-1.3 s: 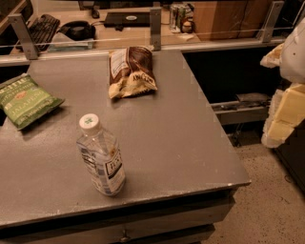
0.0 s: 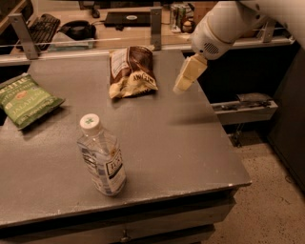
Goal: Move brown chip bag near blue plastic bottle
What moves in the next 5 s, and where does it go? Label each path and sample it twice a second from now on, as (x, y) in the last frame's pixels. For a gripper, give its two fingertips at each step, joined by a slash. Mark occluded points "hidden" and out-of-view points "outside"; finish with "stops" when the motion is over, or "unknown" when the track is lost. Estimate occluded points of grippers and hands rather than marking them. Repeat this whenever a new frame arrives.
brown chip bag: (132, 72) (132, 72) (132, 72) (132, 72) (132, 69) (133, 71) (138, 80) (145, 92) (147, 108) (146, 122) (145, 129)
robot gripper: (177, 91)/(190, 43) (157, 91)/(170, 46) (137, 91)/(150, 50) (126, 93)/(140, 55) (123, 91)/(133, 70) (128, 84)/(134, 73) (139, 86)/(142, 78) (151, 92)/(155, 83) (157, 107)/(160, 98) (158, 123)/(161, 113) (157, 131)/(160, 119)

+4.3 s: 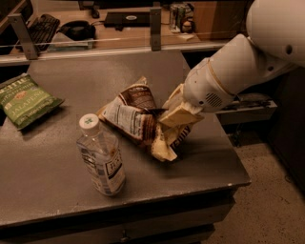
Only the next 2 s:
brown chip bag: (146, 120) (145, 127) (145, 133) (145, 139) (145, 139)
robot gripper: (159, 121)/(161, 111) (158, 128)/(160, 117) (157, 135)/(160, 123) (169, 149)/(169, 112) (200, 143)/(199, 80)

